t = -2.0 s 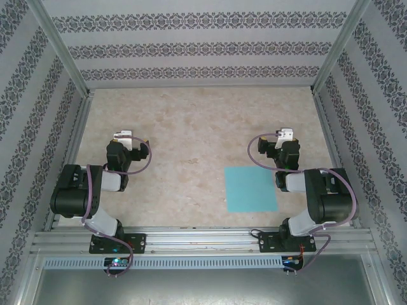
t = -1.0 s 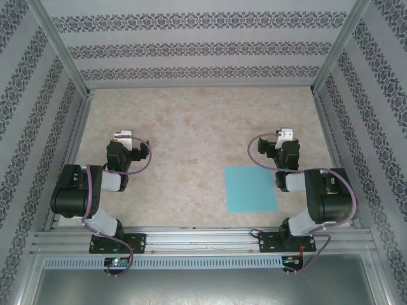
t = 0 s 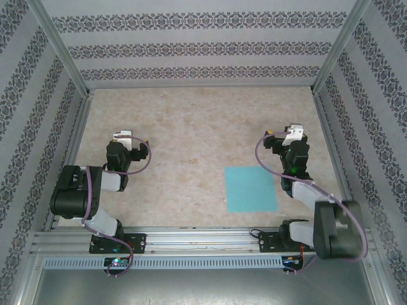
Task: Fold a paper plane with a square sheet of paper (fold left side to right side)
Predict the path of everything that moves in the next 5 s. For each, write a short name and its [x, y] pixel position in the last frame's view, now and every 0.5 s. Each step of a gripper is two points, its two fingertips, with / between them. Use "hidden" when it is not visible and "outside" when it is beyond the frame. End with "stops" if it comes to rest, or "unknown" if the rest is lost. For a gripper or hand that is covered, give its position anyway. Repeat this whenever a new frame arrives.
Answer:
light blue paper sheet: [251, 189] [251, 189] [251, 189] [234, 178] [218, 168] [208, 162] stops
robot's left gripper: [122, 140]/[143, 141] [119, 124]/[139, 118] [153, 156]/[166, 149] [152, 157]/[166, 149] [152, 157]/[165, 150] [153, 158]/[165, 151] [172, 161]/[180, 157] [191, 176]/[197, 173] [194, 174]/[199, 171] stops
robot's right gripper: [271, 131]/[294, 133] [248, 143]/[267, 146] [224, 184]/[240, 187] [212, 180]/[227, 183] [187, 160]/[202, 163] [183, 159]/[197, 161] [204, 145]/[222, 147] [206, 156]/[225, 155] [206, 151]/[225, 149] [203, 158]/[222, 154] [204, 159]/[222, 155]

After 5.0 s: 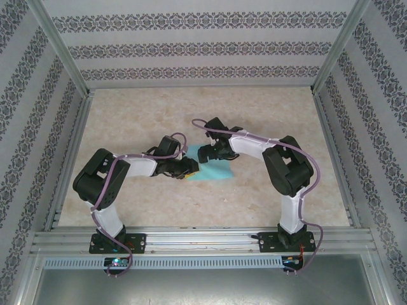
light blue paper sheet: [209, 161] [207, 162] [207, 162] [207, 161] [207, 161] [204, 162] [207, 147] [205, 140] [199, 141] [200, 140] [199, 160]
robot's left gripper: [194, 173]/[199, 171] [191, 177]/[196, 174] [199, 159]/[201, 158] [198, 165]/[199, 165] [198, 165]/[200, 164] [187, 159]/[195, 155] [162, 146]/[172, 142] [174, 128]/[175, 134] [185, 135]/[184, 139] [187, 139]/[187, 139] [183, 166]/[183, 166]
robot's right gripper: [204, 159]/[223, 155] [206, 149]/[226, 145] [208, 151]/[227, 147] [208, 151]/[226, 148] [206, 155]/[219, 152] [207, 158]/[213, 158] [207, 143]/[210, 143] [204, 137]/[205, 135] [200, 137]/[201, 135] [213, 130]/[221, 127] [219, 145]/[229, 147]

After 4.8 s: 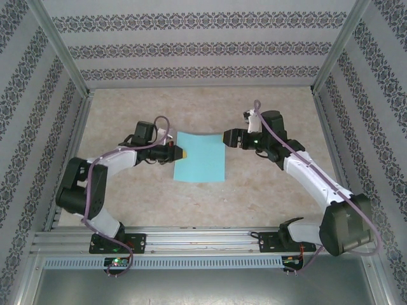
light blue paper sheet: [200, 158] [197, 164] [194, 170] [200, 169] [203, 170] stops
robot's left gripper: [186, 156]/[186, 156] [181, 168]/[181, 168] [180, 167]/[183, 166] [189, 166]/[196, 162] [197, 167]/[203, 164] [198, 166]/[202, 164] [197, 165]/[201, 164] [197, 166]/[200, 164] [197, 166]/[200, 165] [196, 166]/[201, 164] [186, 163]/[196, 160]
robot's right gripper: [222, 137]/[234, 137] [212, 161]/[214, 161] [212, 167]/[212, 168] [212, 167]/[212, 168] [211, 167]/[212, 167] [210, 166]/[212, 167] [211, 162]/[216, 163] [218, 158]/[228, 161] [204, 164]/[211, 168] [206, 164]/[207, 164] [208, 167]/[208, 167]

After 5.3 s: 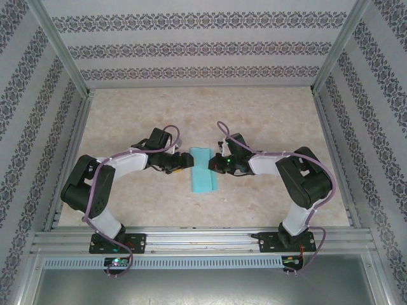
robot's left gripper: [183, 169]/[194, 166] [184, 172]/[195, 168] [185, 172]/[195, 168] [185, 172]/[194, 168] [196, 172]/[204, 169] [197, 173]/[205, 170] [196, 173]/[205, 169] [197, 173]/[206, 170] [197, 174]/[205, 171] stops
robot's right gripper: [208, 167]/[208, 168] [208, 169]/[208, 169] [208, 169]/[208, 169] [208, 170]/[208, 170] [208, 170]/[208, 170] [209, 170]/[209, 170] [211, 169]/[211, 169] [213, 168]/[213, 169] [214, 168]/[215, 168] [214, 164]/[221, 166] [228, 162]/[237, 165]

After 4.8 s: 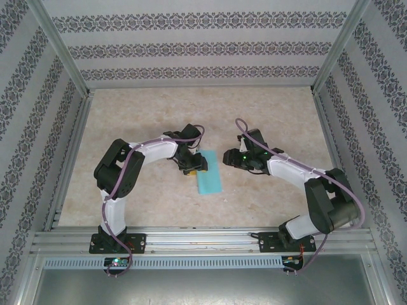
robot's right gripper: [225, 160]/[233, 162] [229, 164]/[238, 167] [228, 165]/[237, 167] [228, 165]/[237, 167] [222, 170]/[231, 172] [218, 172]/[223, 174] [213, 173]/[216, 174] [215, 171]/[217, 172] [225, 169]/[227, 170] [225, 169]/[227, 170] [214, 174]/[215, 174]

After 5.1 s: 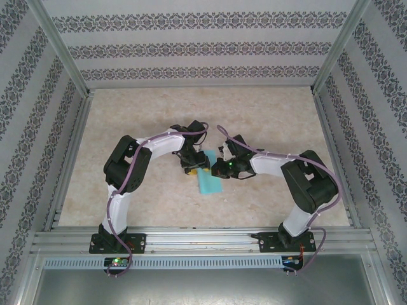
robot's left gripper: [196, 176]/[206, 174] [196, 176]/[206, 174] [196, 176]/[206, 174] [196, 176]/[206, 174] [196, 173]/[209, 170] [198, 166]/[201, 165] [207, 171]/[208, 171] [203, 175]/[203, 175] [193, 174]/[193, 174] [204, 175]/[204, 175] [204, 178]/[204, 177]

